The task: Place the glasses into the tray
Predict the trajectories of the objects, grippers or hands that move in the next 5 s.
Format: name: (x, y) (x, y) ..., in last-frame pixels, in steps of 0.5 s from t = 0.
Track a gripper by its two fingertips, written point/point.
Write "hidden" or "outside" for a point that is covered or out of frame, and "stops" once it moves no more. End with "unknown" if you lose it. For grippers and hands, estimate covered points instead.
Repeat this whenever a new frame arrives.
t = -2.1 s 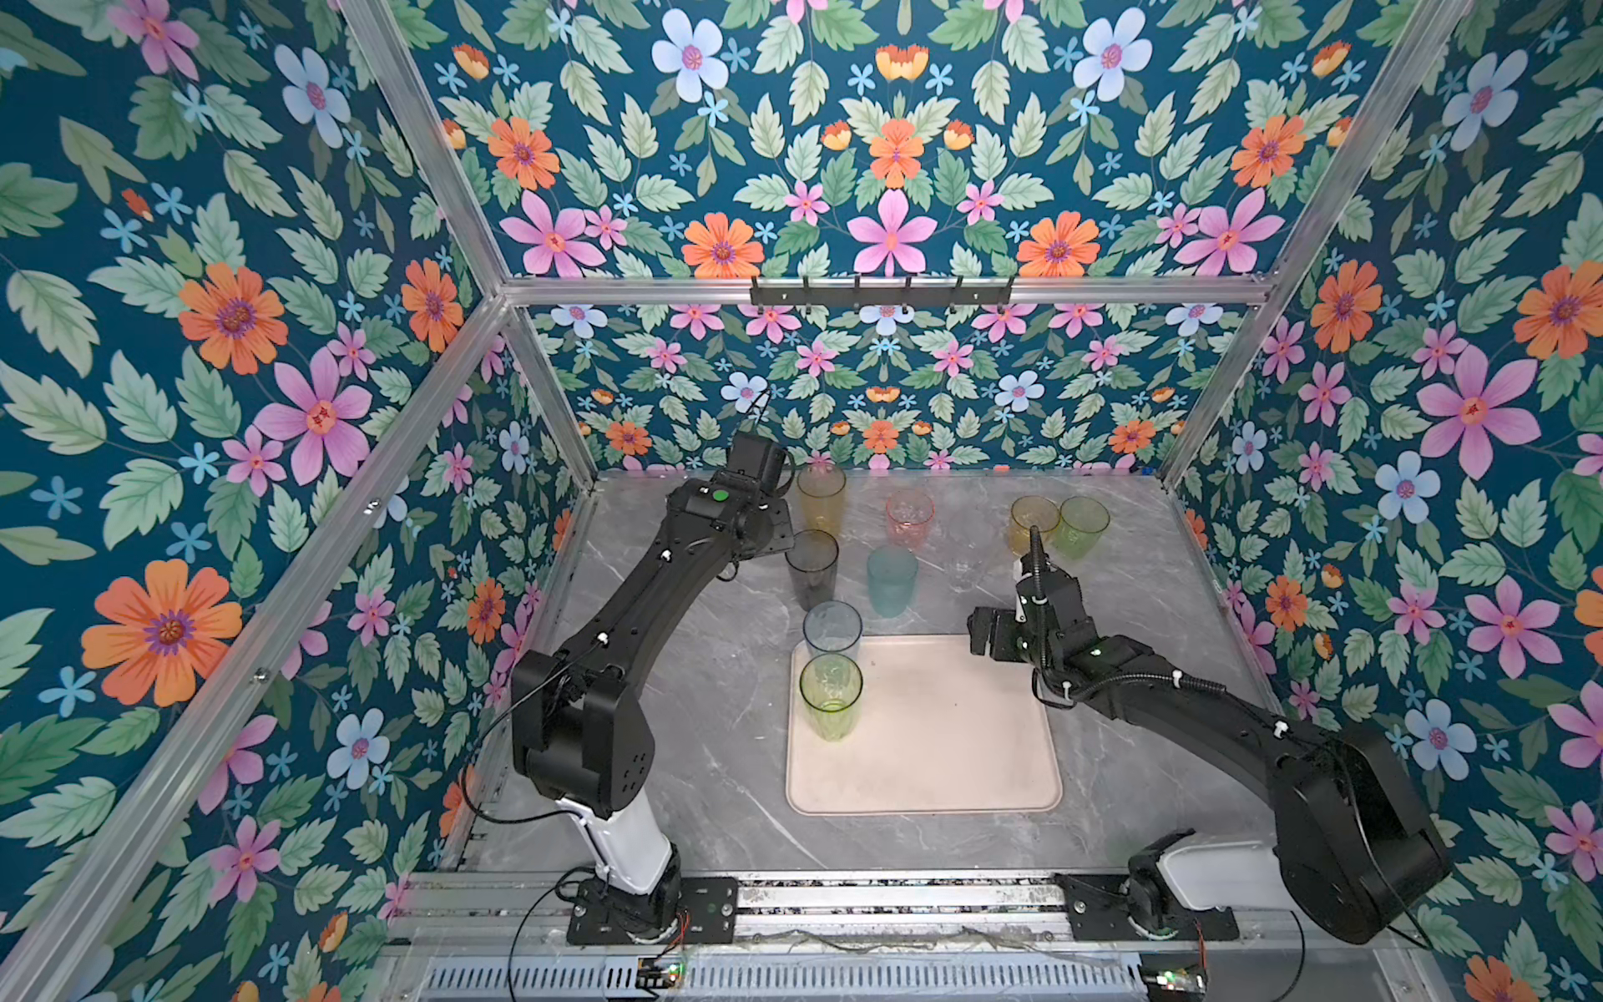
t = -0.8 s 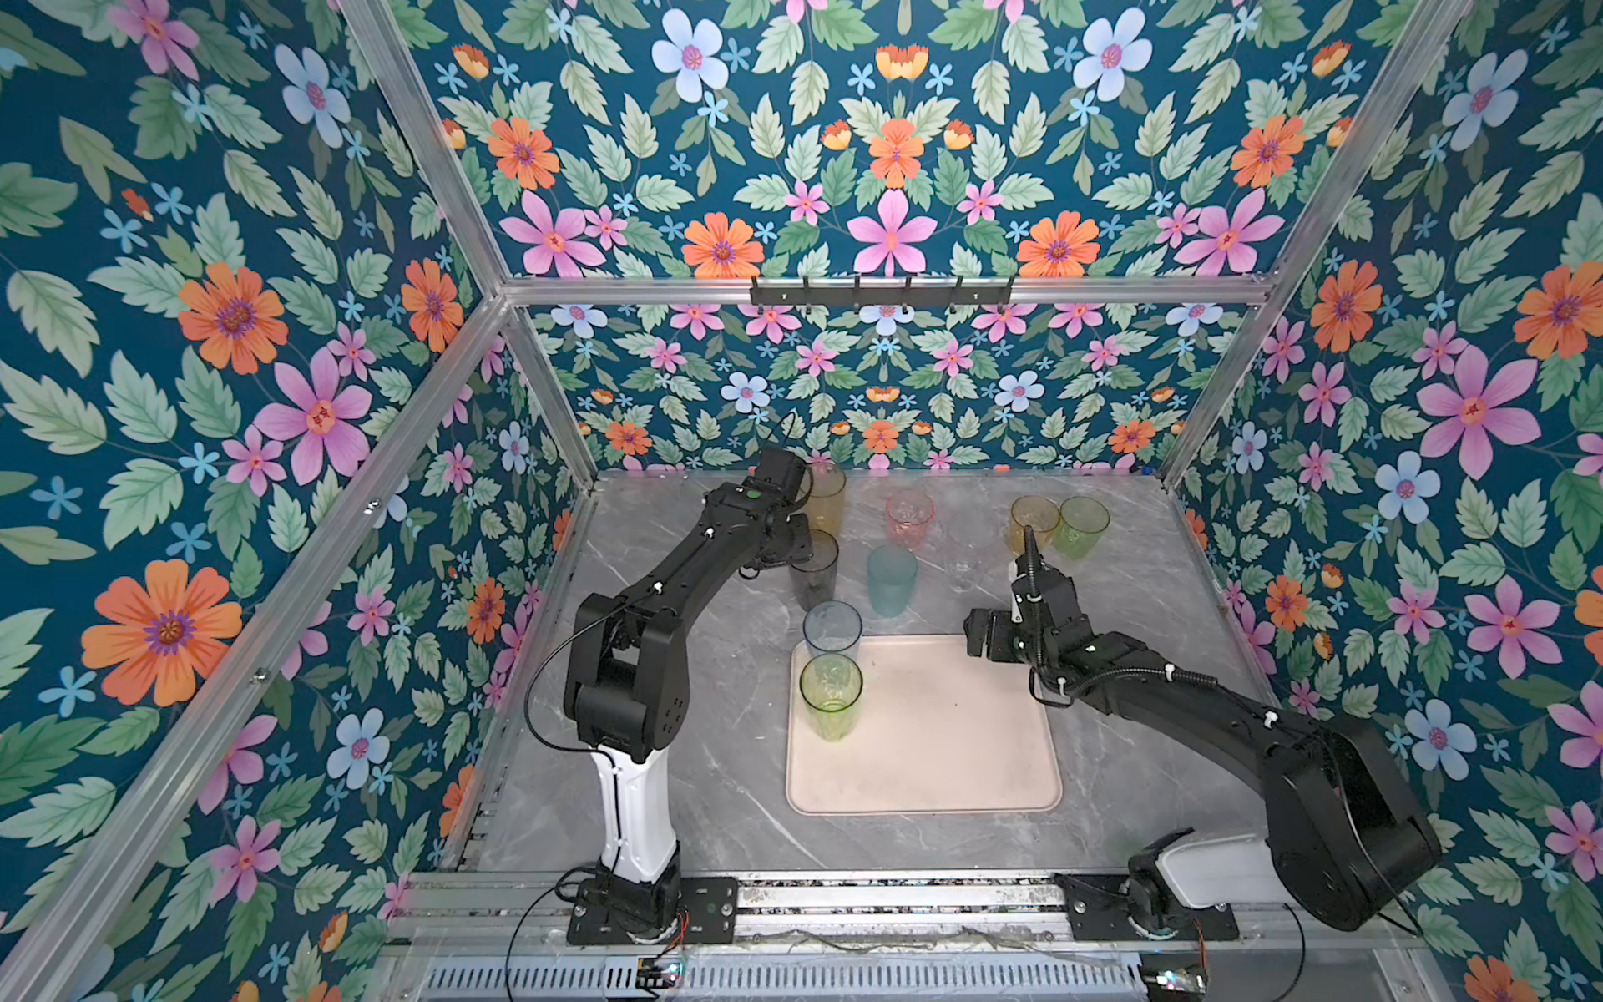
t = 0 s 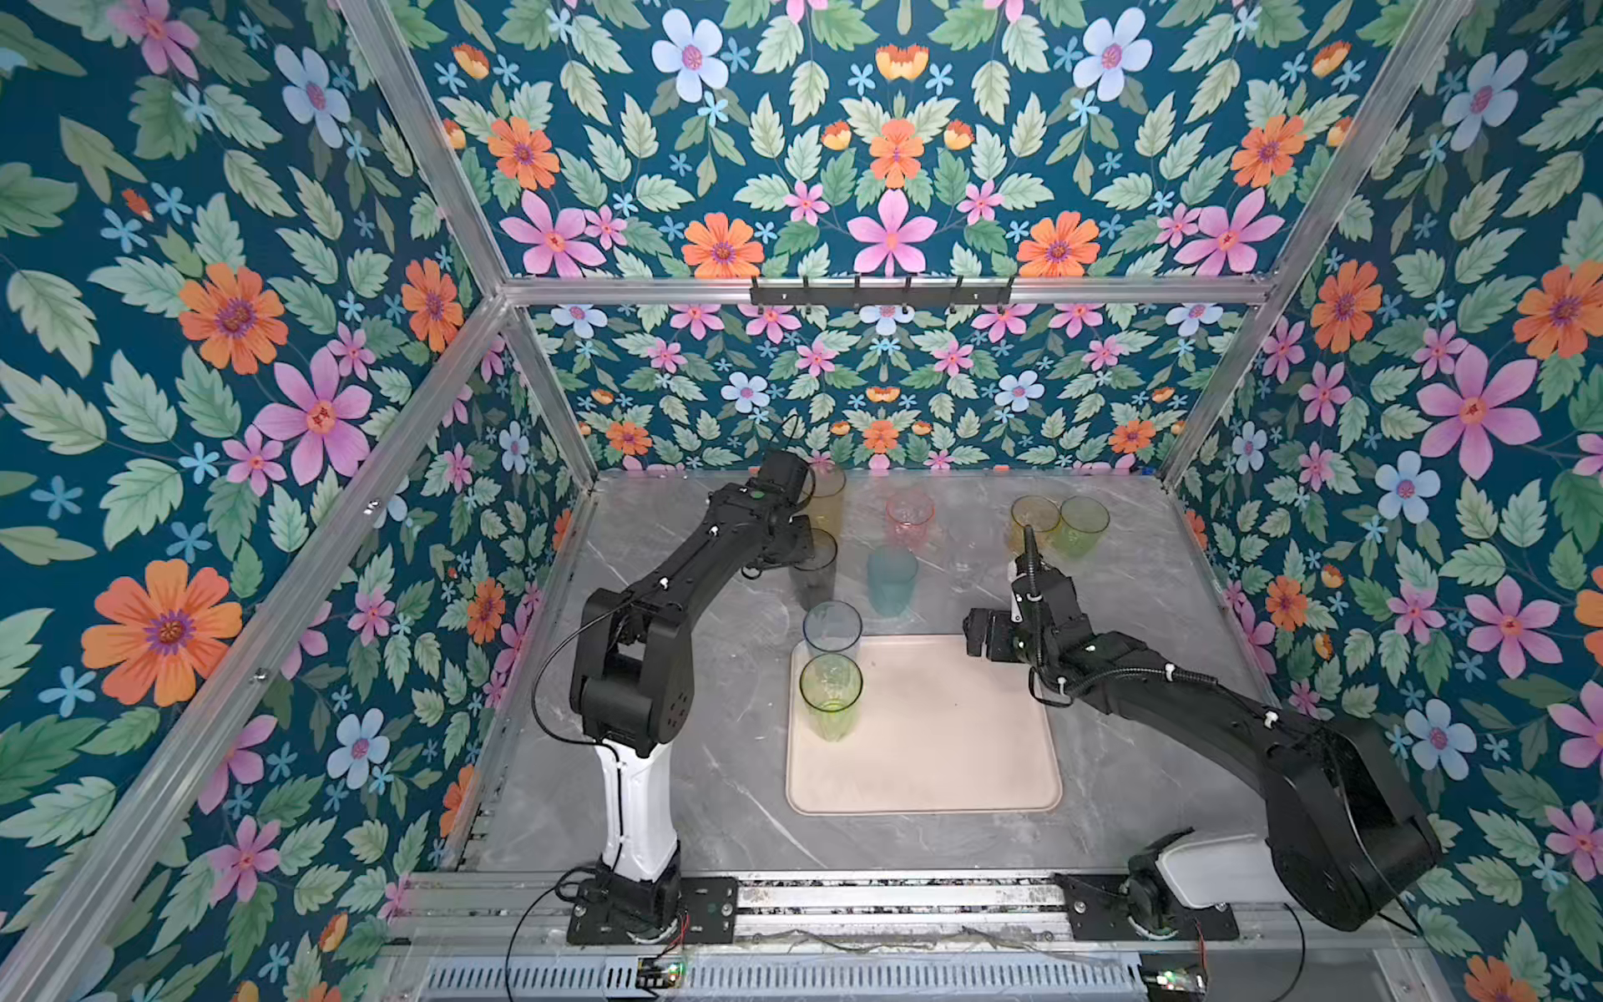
dark gray glass: (811, 569) (814, 556) (806, 561) (785, 579) (762, 620) (758, 661) (765, 699) (777, 731) (797, 752) (817, 757) (822, 758)
left gripper: (806, 556)/(792, 561) (806, 551)/(794, 556) (799, 556)/(786, 561) (776, 575)/(764, 580) (752, 619)/(739, 624) (749, 662)/(735, 666) (757, 701)/(742, 704) (769, 733)/(754, 735) (789, 755)/(775, 755) (810, 759)/(795, 759) (816, 762)/(801, 761)

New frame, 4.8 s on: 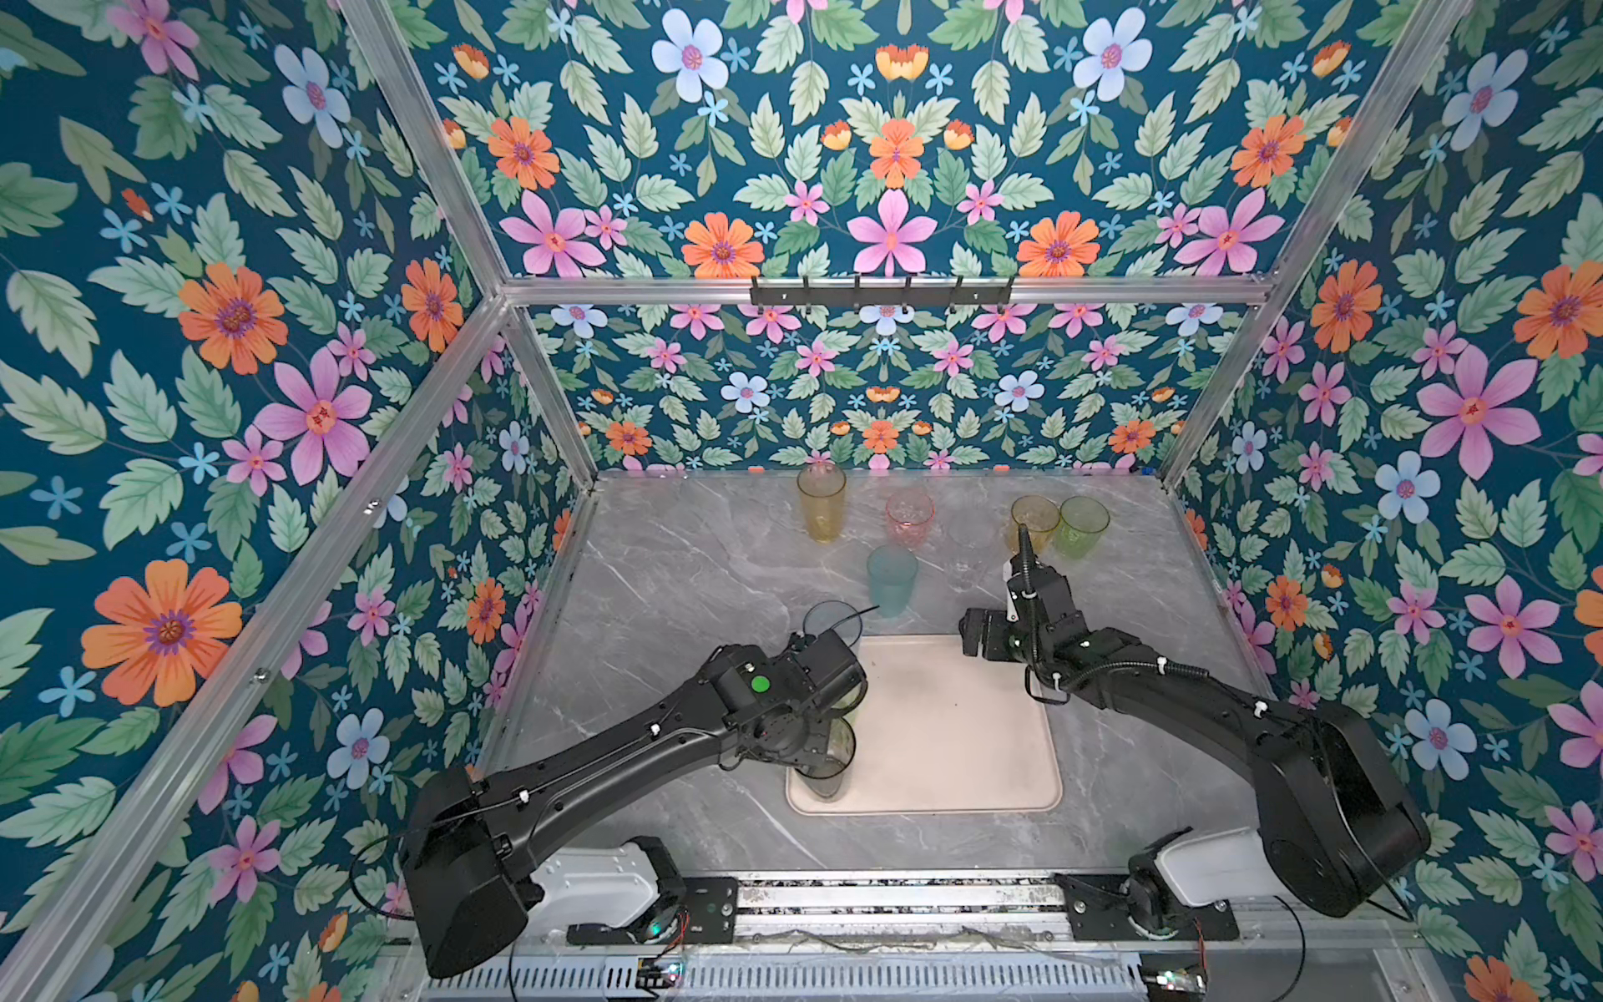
left gripper: (817, 759)/(801, 759) (814, 767)/(799, 764) (819, 767)/(801, 764) (829, 767)/(798, 763) (833, 762)/(795, 757) (829, 717)/(791, 713) (814, 648)/(780, 646) (778, 645)/(748, 647) (769, 657)/(739, 659) (769, 667)/(739, 670) (772, 679)/(741, 684)
right gripper: (962, 621)/(967, 651) (962, 624)/(964, 654) (962, 624)/(964, 654) (962, 625)/(966, 655) (962, 626)/(967, 656) (963, 617)/(969, 648) (955, 585)/(962, 617) (918, 526)/(926, 556) (870, 494)/(877, 524) (841, 472)/(846, 499) (829, 481)/(839, 506)

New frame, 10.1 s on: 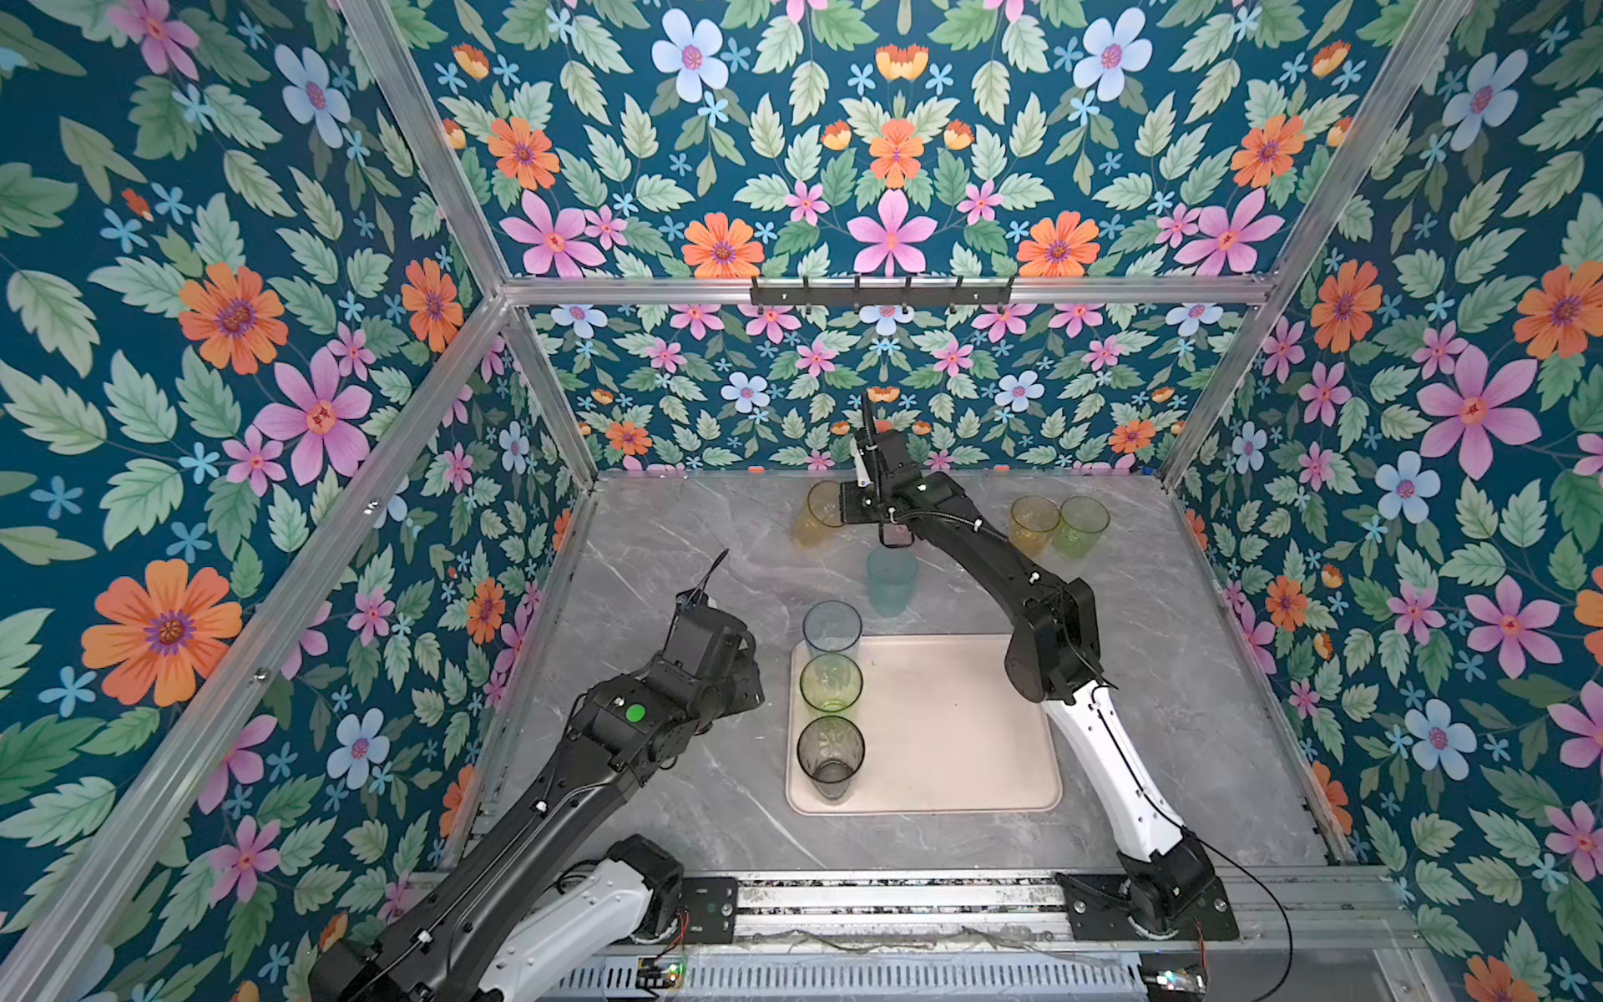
tall amber glass: (819, 514) (819, 514) (834, 464) (857, 477) (901, 523) (937, 582) (936, 624) (928, 641) stops
left gripper: (759, 704)/(729, 709) (759, 704)/(729, 709) (759, 689)/(729, 696) (762, 670)/(732, 678) (761, 654)/(731, 661) (751, 631)/(721, 638) stops
right gripper: (839, 504)/(844, 519) (839, 506)/(844, 521) (862, 458)/(867, 474) (889, 468)/(896, 486) (931, 514)/(939, 532) (965, 576)/(975, 594) (954, 619)/(964, 636) (937, 636)/(947, 654) (928, 639)/(940, 654) stops

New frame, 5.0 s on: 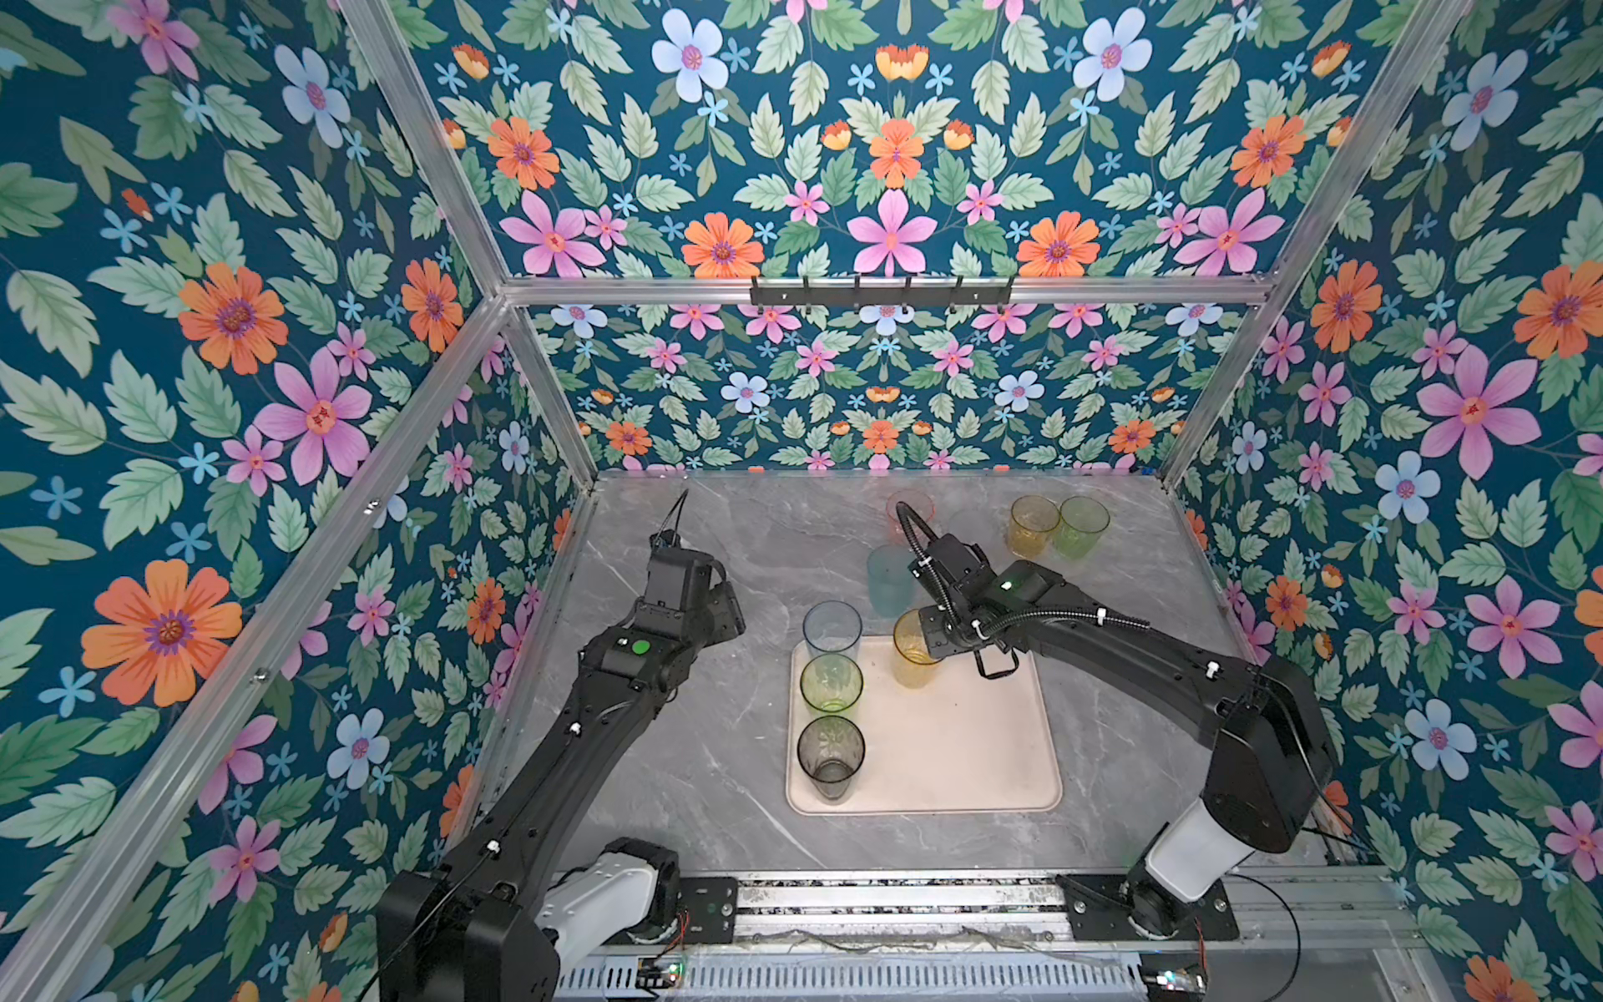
right gripper: (924, 636)/(937, 651) (917, 634)/(932, 649) (914, 631)/(934, 644) (924, 611)/(947, 624) (924, 582)/(946, 595) (914, 563)/(937, 576) (907, 556)/(928, 571) (906, 560)/(926, 575) (902, 561)/(922, 576) (898, 561)/(916, 575) (897, 561)/(909, 574)

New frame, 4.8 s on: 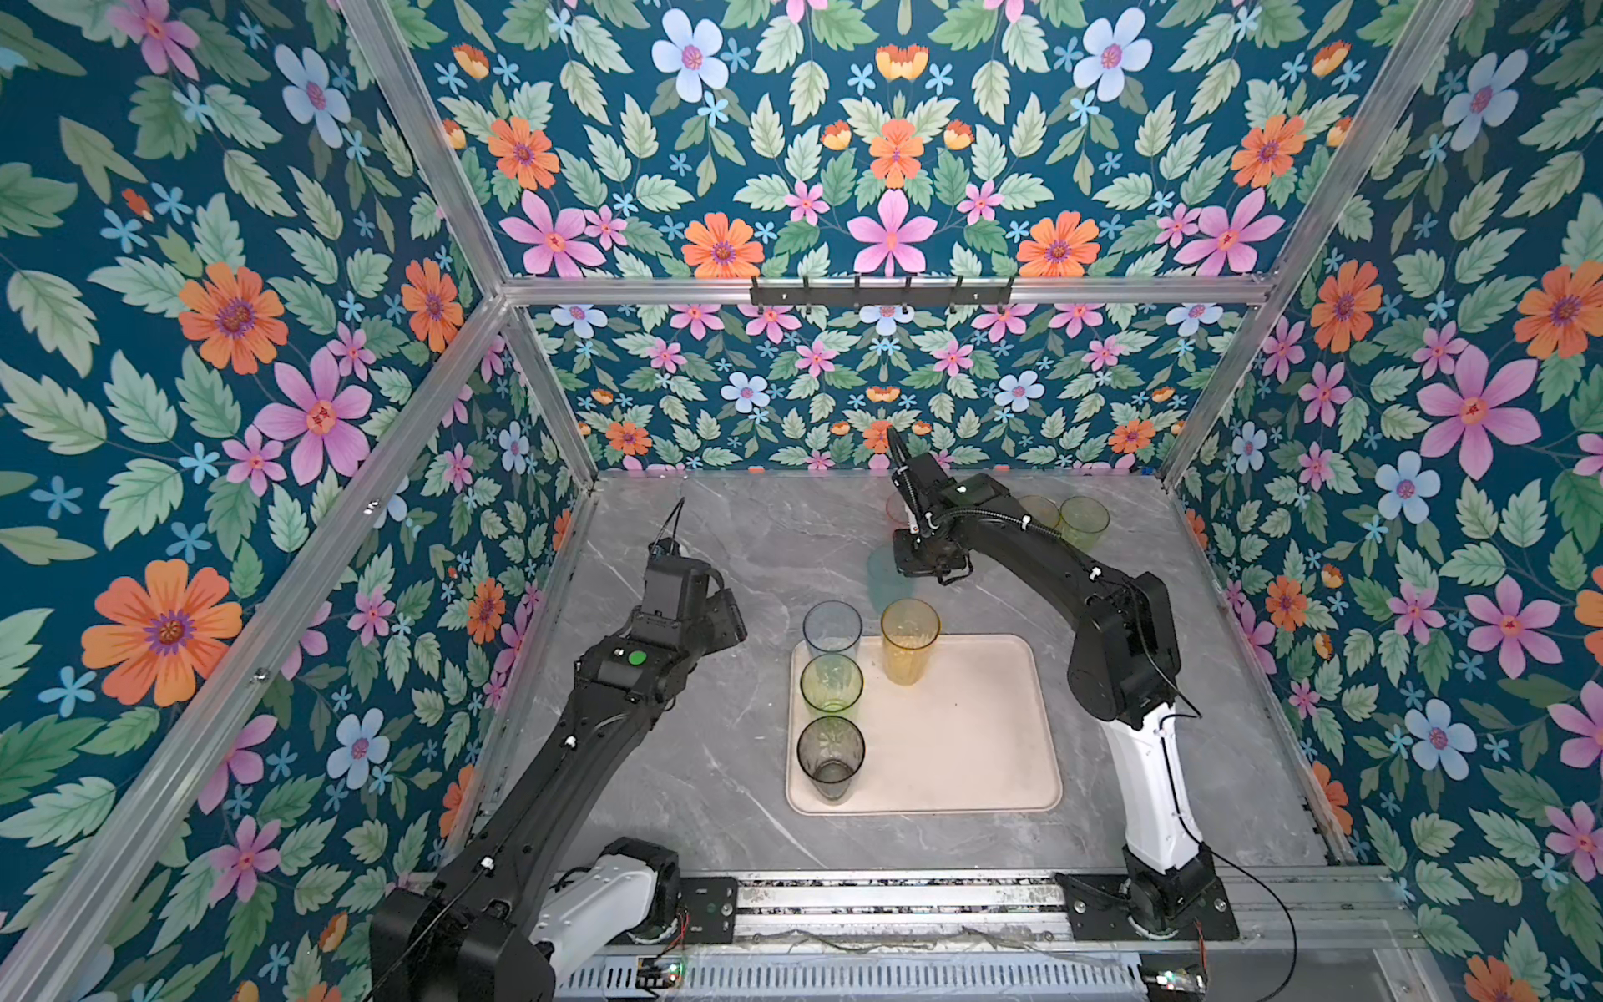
frosted teal glass: (889, 579) (887, 579) (891, 566) (901, 550) (921, 550) (956, 569) (985, 615) (990, 666) (967, 695) (939, 705) (924, 708)
right gripper: (897, 561)/(912, 574) (897, 561)/(907, 574) (901, 549)/(911, 562) (915, 535)/(925, 549) (938, 538)/(948, 555) (976, 559)/(986, 577) (1003, 608)/(1013, 626) (1004, 661)/(1014, 678) (980, 692)/(990, 710) (950, 701)/(960, 718) (933, 701)/(943, 719)

